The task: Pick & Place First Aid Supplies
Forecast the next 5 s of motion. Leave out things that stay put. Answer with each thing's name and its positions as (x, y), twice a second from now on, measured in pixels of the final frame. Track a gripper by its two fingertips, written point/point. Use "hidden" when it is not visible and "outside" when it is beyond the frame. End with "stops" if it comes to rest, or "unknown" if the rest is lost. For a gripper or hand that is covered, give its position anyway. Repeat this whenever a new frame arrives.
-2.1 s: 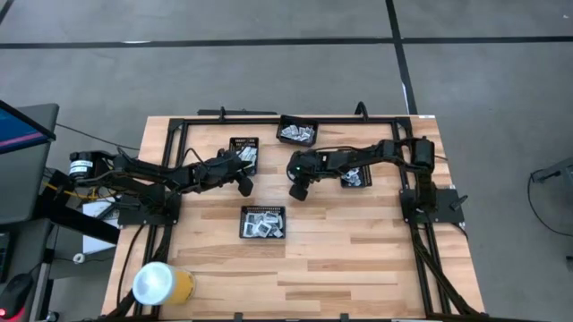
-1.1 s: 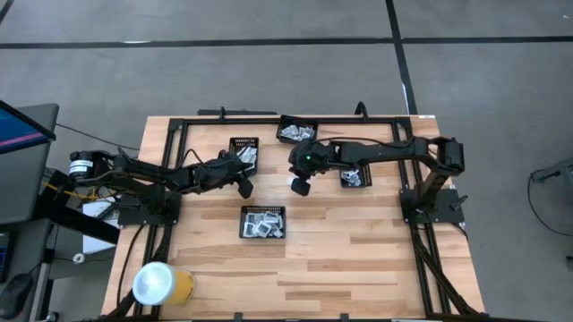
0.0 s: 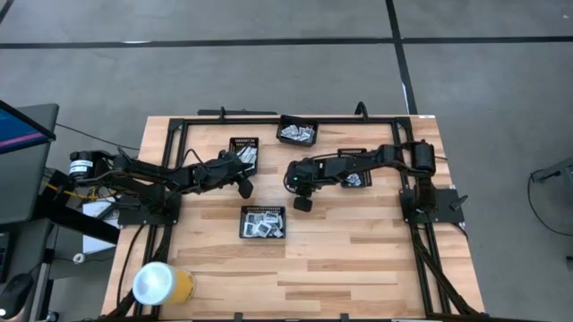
white first aid packet: hidden (293, 179) (274, 172) (278, 184) (276, 185) (275, 185) (275, 187) (276, 189) (278, 187) (278, 190) (279, 200)
robot's left gripper: (254, 165)/(257, 169) (255, 166)/(258, 169) (267, 178)/(268, 183) (268, 174)/(269, 182) (269, 177)/(269, 185) (269, 182)/(269, 186) (270, 186)/(270, 186) stops
robot's right gripper: (298, 188)/(299, 186) (296, 180)/(296, 180) (279, 173)/(279, 173) (280, 185)/(280, 185) (279, 187)/(279, 187) (279, 187)/(279, 187) (278, 189)/(278, 189) (277, 193)/(276, 189) (281, 189)/(282, 179) stops

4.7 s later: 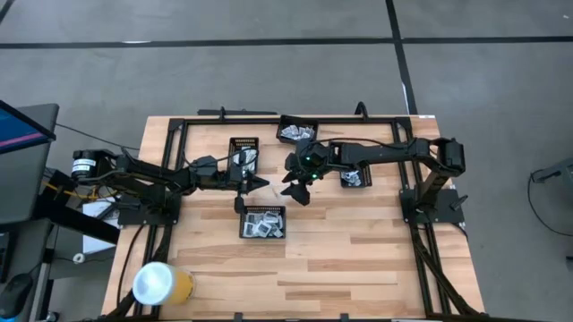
white first aid packet: (278, 193) (279, 202) (279, 202) (279, 202) (279, 202) (279, 202) (279, 202) (278, 201) (275, 197) (272, 192) (266, 185)
robot's left gripper: (270, 183)/(270, 183) (269, 182)/(269, 182) (268, 174)/(268, 174) (266, 169)/(267, 173) (266, 168)/(267, 173) (266, 168)/(267, 172) (266, 167)/(267, 172) (265, 166)/(267, 171) (265, 166)/(267, 171) (263, 171)/(265, 174) (261, 174)/(263, 177)
robot's right gripper: (282, 191)/(283, 180) (283, 190)/(284, 178) (294, 198)/(291, 185) (295, 204)/(291, 192) (292, 206)/(287, 194) (290, 207)/(285, 195) (291, 209)/(286, 198) (288, 203)/(287, 199) (287, 195)/(287, 195) (282, 187)/(282, 187) (276, 181)/(276, 181)

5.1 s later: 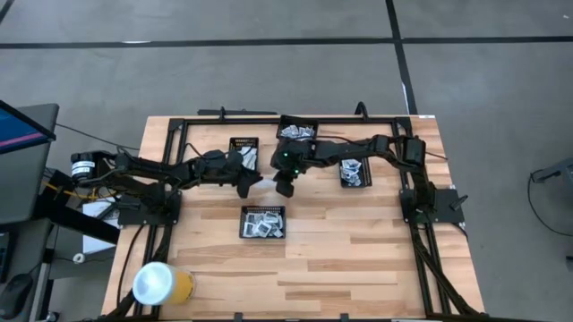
white first aid packet: (265, 183) (258, 178) (257, 176) (256, 175) (254, 174) (253, 172) (251, 168) (249, 165) (247, 162) (246, 160) (243, 159)
robot's left gripper: (261, 175)/(263, 178) (261, 175)/(263, 179) (261, 169)/(263, 174) (260, 167)/(263, 173) (260, 166)/(262, 173) (259, 171)/(261, 177) (259, 175)/(259, 175) (258, 171)/(258, 171) (246, 151)/(248, 152) (239, 142)/(245, 146) (245, 148)/(248, 156)
robot's right gripper: (274, 179)/(274, 179) (266, 173)/(266, 173) (266, 174)/(266, 174) (266, 175)/(266, 175) (268, 176)/(268, 176) (267, 175)/(267, 175) (267, 175)/(267, 175) (266, 179)/(267, 172) (268, 180)/(271, 168) stops

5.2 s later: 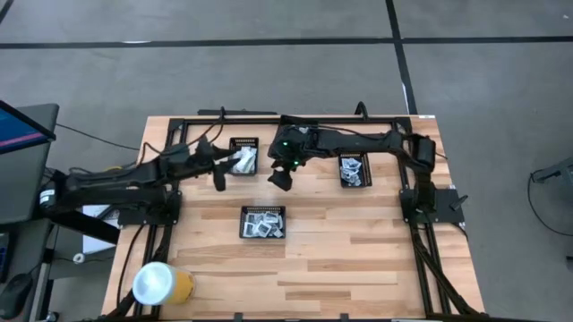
robot's left gripper: (237, 151)/(241, 158) (229, 157)/(232, 164) (227, 167)/(228, 173) (226, 171)/(227, 176) (228, 190)/(226, 197) (231, 187)/(230, 194) (234, 190)/(234, 196) stops
robot's right gripper: (269, 180)/(272, 168) (280, 168)/(281, 153) (332, 183)/(331, 166) (371, 178)/(370, 160) (386, 193)/(381, 176) (368, 208)/(363, 192) (366, 215)/(359, 199) stops

